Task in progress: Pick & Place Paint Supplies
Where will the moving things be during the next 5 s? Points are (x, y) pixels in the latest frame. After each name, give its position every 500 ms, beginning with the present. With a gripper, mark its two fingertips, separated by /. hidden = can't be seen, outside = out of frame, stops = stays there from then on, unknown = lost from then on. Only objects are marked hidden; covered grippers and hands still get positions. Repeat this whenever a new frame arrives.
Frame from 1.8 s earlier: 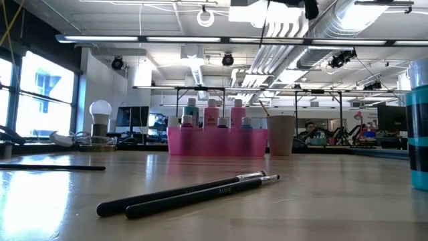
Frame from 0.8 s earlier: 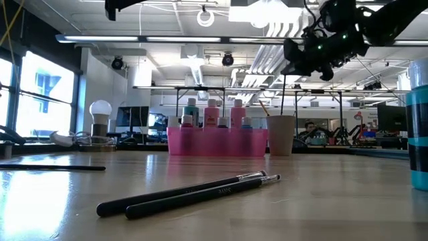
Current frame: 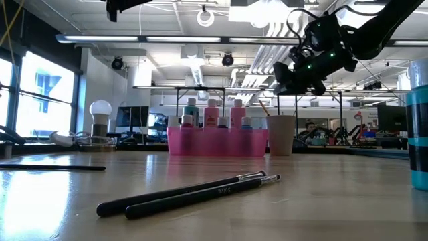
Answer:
thin dark paintbrush: (280, 116) (284, 127) (288, 126) stops
robot's left gripper: outside outside outside outside outside (161, 1)/outside (165, 7)/outside stops
robot's right gripper: (274, 93)/(277, 94) (274, 72)/(282, 76) outside outside outside outside outside outside outside outside outside

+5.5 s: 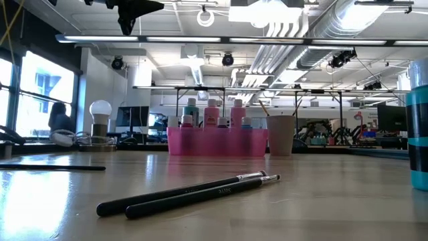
robot's left gripper: (165, 6)/outside (164, 7)/outside (164, 11)/outside (164, 14)/outside stops
robot's right gripper: outside outside outside outside outside/(308, 3) outside (396, 8)/(396, 8) outside outside outside outside

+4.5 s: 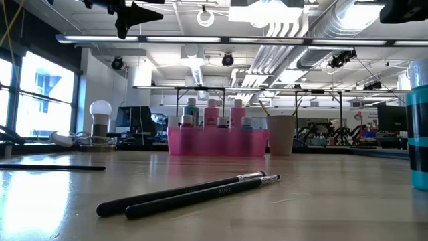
robot's left gripper: (164, 16)/(165, 2) (164, 16)/(165, 2) (163, 19)/(165, 5) (163, 19)/(165, 5) (161, 25)/(164, 12) stops
robot's right gripper: outside outside outside outside outside outside outside outside outside outside (399, 51)/(390, 60)

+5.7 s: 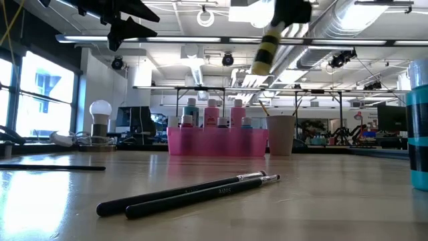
yellow paint bottle with black stripes: (267, 50) (235, 75) (229, 99) (230, 112) (231, 124) (231, 132) (231, 135) stops
robot's left gripper: (158, 34)/(160, 21) (151, 41)/(152, 26) (151, 41)/(151, 27) (152, 43)/(153, 31) (152, 44)/(153, 31) (152, 44)/(153, 31) (152, 44)/(153, 32) (151, 45)/(153, 32) (151, 45)/(153, 32) (152, 45)/(154, 32) (139, 40)/(141, 29)
robot's right gripper: (274, 28)/(277, 35) (234, 59)/(238, 63) (232, 84)/(236, 86) (230, 96)/(233, 98) (232, 109)/(235, 110) (233, 115)/(235, 115) (231, 115)/(234, 115) (230, 112)/(233, 112) (230, 66)/(233, 68) (232, 28)/(234, 31) (234, 18)/(234, 18)

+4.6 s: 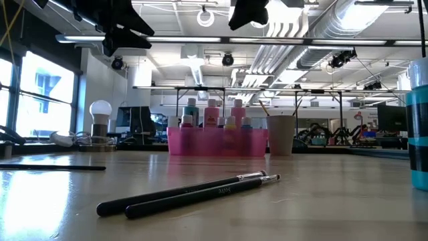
robot's left gripper: (152, 46)/(154, 34) (129, 41)/(132, 31) (110, 32)/(111, 21) (118, 45)/(119, 34) (116, 44)/(114, 28) (107, 52)/(106, 35) (137, 46)/(138, 32) (116, 37)/(115, 24) (52, 39)/(49, 33) (7, 52)/(6, 51) (3, 53)/(2, 52)
robot's right gripper: (232, 25)/(233, 28) (236, 13)/(236, 13) outside (241, 17)/(241, 17) (234, 19)/(234, 19) outside outside outside (241, 6)/(241, 6) stops

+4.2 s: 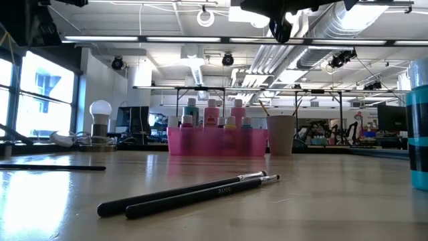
robot's left gripper: (24, 42)/(23, 42) (3, 55)/(2, 54) (3, 53)/(2, 52) (15, 61)/(14, 60) (6, 79)/outside (12, 101)/outside (5, 100)/outside outside outside outside outside
robot's right gripper: (241, 6)/(241, 6) (241, 6)/(241, 6) (241, 7)/(241, 7) (241, 7)/(241, 7) (241, 7)/(241, 7) (242, 12)/(242, 12) (243, 14)/(243, 14) (242, 16)/(242, 16) stops

